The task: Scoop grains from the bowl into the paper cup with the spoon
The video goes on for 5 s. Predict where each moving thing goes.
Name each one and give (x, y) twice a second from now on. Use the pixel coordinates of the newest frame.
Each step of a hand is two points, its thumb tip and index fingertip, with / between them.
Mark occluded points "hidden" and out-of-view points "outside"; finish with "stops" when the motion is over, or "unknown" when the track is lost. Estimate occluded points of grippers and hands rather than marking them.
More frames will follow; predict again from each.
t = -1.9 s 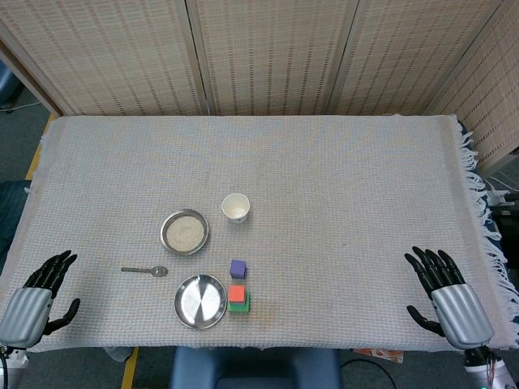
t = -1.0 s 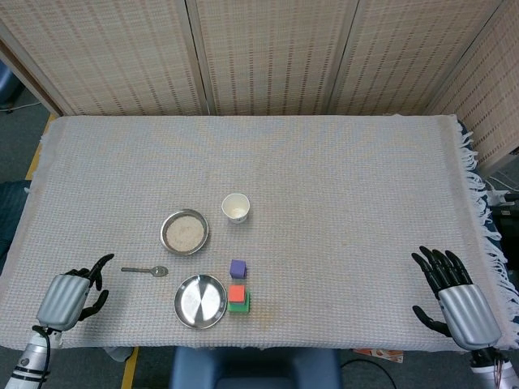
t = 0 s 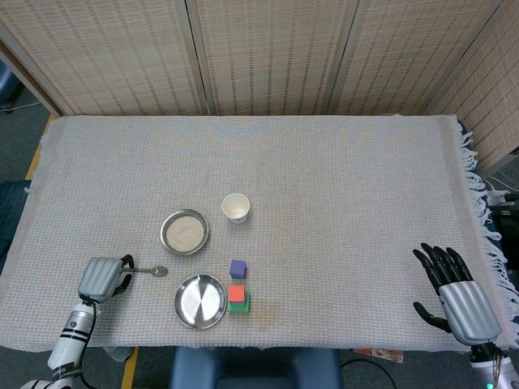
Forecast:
metal spoon: (147, 271) (147, 271) (147, 271) (147, 271) (138, 268) (135, 250) (140, 230) (156, 222) (164, 223) (169, 227) (172, 230)
left robot hand: (130, 276)/(131, 267) (135, 274)/(138, 267) (136, 272)/(138, 267) (135, 271)/(135, 267) (126, 269)/(126, 264) (120, 250)/(121, 245) (127, 229)/(128, 222) (148, 219)/(150, 213) (158, 219)/(162, 214) (163, 221)/(169, 219) (167, 225)/(172, 224)

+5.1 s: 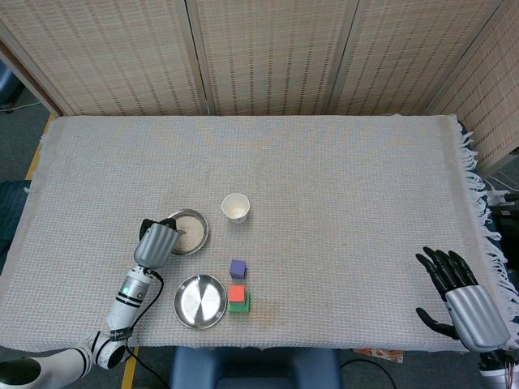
metal spoon: (173, 230) (168, 232) (165, 230) (167, 231) (172, 225) (186, 213) (207, 202) (212, 201) (216, 200) (219, 198) (218, 196)
left robot hand: (167, 225)/(173, 224) (160, 229)/(163, 224) (153, 230)/(154, 224) (154, 232)/(155, 226) (156, 226)/(157, 220) (170, 215)/(171, 208) (191, 203)/(192, 196) (198, 200)/(199, 195) (205, 198)/(206, 191) (209, 196)/(211, 190) (210, 194)/(213, 189)

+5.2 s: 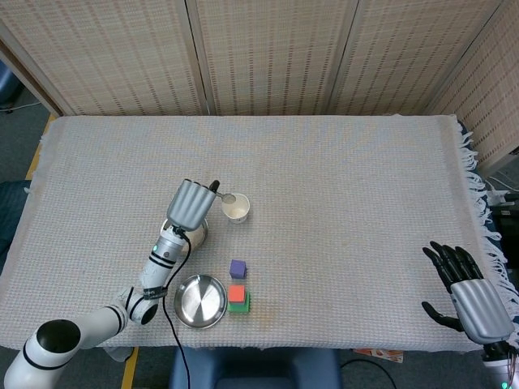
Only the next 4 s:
metal spoon: (217, 194) (211, 190) (195, 206) (179, 255) (183, 284) (192, 292) (197, 295) stops
left robot hand: (210, 194)/(213, 189) (203, 191)/(206, 186) (178, 205)/(179, 199) (163, 254)/(165, 247) (168, 282)/(171, 276) (177, 289)/(179, 283) (179, 289)/(185, 276) (163, 282)/(171, 254) (107, 272)/(106, 241)
right robot hand: (423, 303)/(423, 249) (422, 304)/(421, 249) (418, 306)/(417, 251) (413, 310)/(411, 255) (413, 312)/(411, 258) (415, 312)/(413, 257) stops

